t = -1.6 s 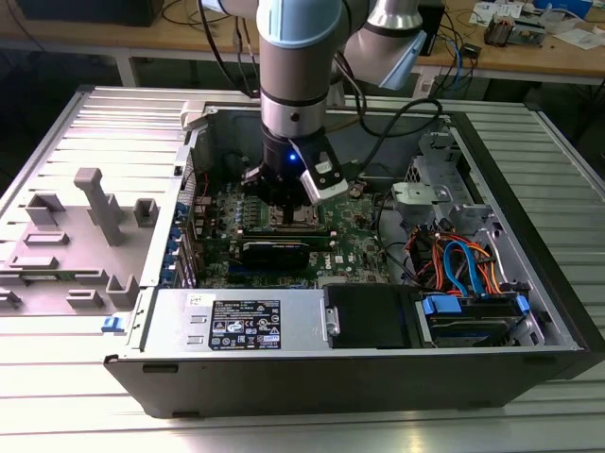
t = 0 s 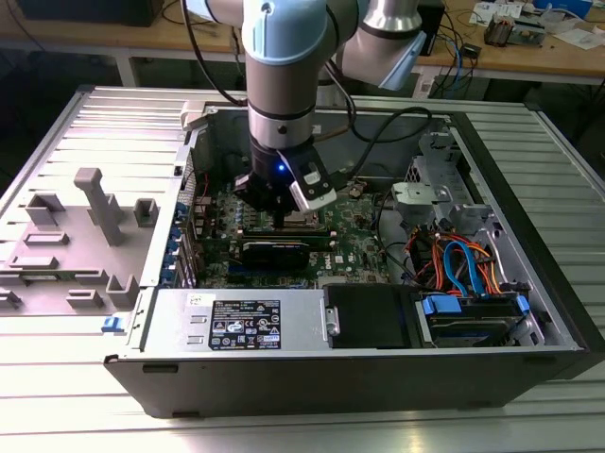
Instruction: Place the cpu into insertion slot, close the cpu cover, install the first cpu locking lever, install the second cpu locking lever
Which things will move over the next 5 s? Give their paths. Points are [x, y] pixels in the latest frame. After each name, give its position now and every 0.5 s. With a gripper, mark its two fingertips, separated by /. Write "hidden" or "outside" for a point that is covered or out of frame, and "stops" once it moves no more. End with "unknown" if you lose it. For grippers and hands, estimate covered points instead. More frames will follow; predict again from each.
gripper: [279, 224]/[279, 224] [276, 223]/[275, 223] [276, 225]/[275, 225] [274, 223]/[274, 223] [272, 225]/[272, 225] [271, 225]/[271, 225] stops

